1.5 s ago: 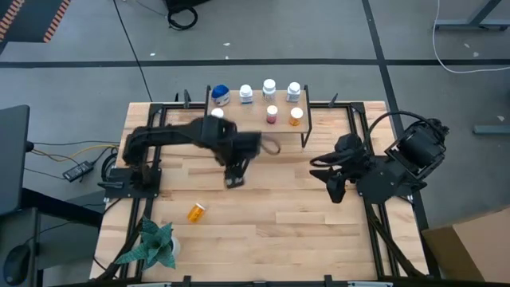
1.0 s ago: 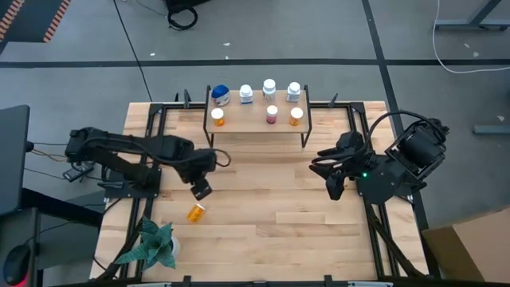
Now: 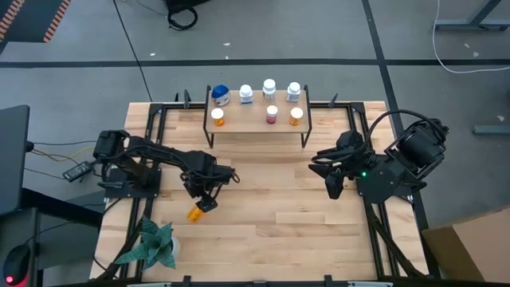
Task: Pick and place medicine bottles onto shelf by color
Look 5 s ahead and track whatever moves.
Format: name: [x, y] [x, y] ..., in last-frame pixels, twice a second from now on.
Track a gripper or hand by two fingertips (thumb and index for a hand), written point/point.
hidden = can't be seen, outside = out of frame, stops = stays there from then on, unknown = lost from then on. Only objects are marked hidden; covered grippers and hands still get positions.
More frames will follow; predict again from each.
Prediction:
orange pill bottle with white cap: [196, 213] [196, 213] [196, 213] [196, 213] [196, 212] [194, 213] [193, 212] [190, 213] [185, 215] [189, 216] [210, 204]
robot's left gripper: [194, 198]/[201, 209] [194, 200]/[201, 211] [194, 201]/[201, 212] [195, 201]/[203, 212] [197, 201]/[204, 211] [194, 200]/[201, 211] [192, 201]/[200, 212] [190, 200]/[198, 211] [183, 205]/[192, 216] [183, 210]/[190, 217] [204, 200]/[211, 207]

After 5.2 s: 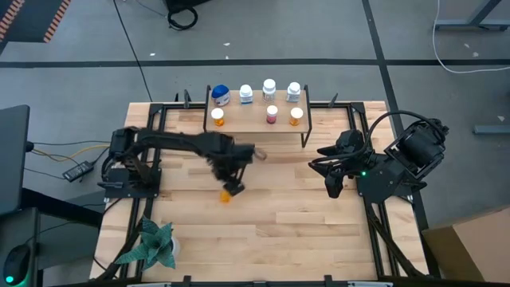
orange pill bottle with white cap: [227, 193] [244, 137] hidden hidden hidden hidden hidden [245, 116] stops
robot's left gripper: [225, 185]/[230, 193] [248, 122]/[253, 133] [247, 109]/[254, 118] [244, 103]/[251, 113] [245, 109]/[252, 118] [242, 108]/[250, 117] [242, 110]/[250, 120] [240, 107]/[249, 118] [241, 105]/[251, 116] [243, 104]/[253, 114] [247, 128]/[247, 131]
robot's right gripper: [308, 165]/[317, 152] [309, 164]/[317, 152] [309, 164]/[317, 152] [309, 165]/[317, 151] [309, 165]/[317, 152] [309, 164]/[317, 151] [308, 163]/[317, 150] [309, 163]/[317, 150] [309, 163]/[317, 150] [307, 158]/[316, 144] [306, 138]/[310, 131]

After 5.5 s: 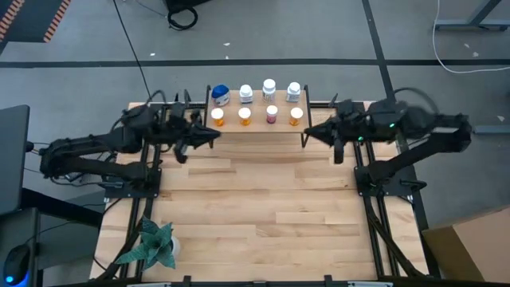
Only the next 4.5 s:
human hand: outside outside outside outside outside outside [4, 285]/[21, 267] [1, 282]/[11, 249] [0, 279]/[9, 252] [0, 280]/[9, 254]
robot's left gripper: [223, 134]/[223, 134] [190, 139]/[190, 139] [195, 149]/[195, 149] [203, 158]/[203, 158] [204, 159]/[204, 161] [204, 159]/[204, 161] [204, 159]/[204, 160] [204, 159]/[204, 161] [204, 164]/[204, 166] [204, 164]/[204, 166]
robot's right gripper: [306, 129]/[306, 129] [306, 134]/[306, 134] [310, 143]/[310, 143] [309, 153]/[309, 153] [309, 160]/[309, 159] [311, 155]/[311, 154] [334, 141]/[334, 140] [342, 139]/[341, 138] stops

